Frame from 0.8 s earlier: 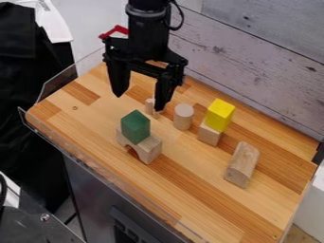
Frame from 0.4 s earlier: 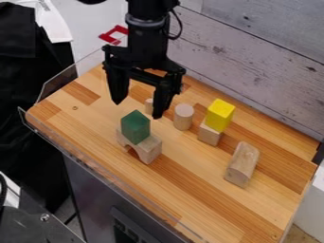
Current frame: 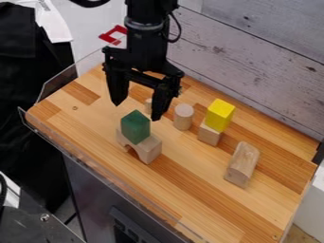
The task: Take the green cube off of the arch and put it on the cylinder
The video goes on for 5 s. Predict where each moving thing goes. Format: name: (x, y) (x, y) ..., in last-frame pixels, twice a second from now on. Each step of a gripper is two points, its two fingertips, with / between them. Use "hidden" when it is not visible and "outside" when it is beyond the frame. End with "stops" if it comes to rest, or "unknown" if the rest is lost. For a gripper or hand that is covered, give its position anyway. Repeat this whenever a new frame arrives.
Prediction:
green cube: (136, 126) (136, 126) (135, 126) (135, 122) (147, 97) (162, 100) (176, 92) (180, 95) (182, 101) (184, 103) (184, 104)
black robot gripper: (117, 106)/(155, 120) (115, 114)/(150, 129) (116, 122)/(145, 134) (117, 124)/(142, 134) (129, 100)/(154, 110) (144, 102)/(169, 112) (159, 94)/(183, 103) (162, 97)/(187, 106) (165, 102)/(189, 111) (167, 104)/(191, 113) (163, 100)/(190, 110)

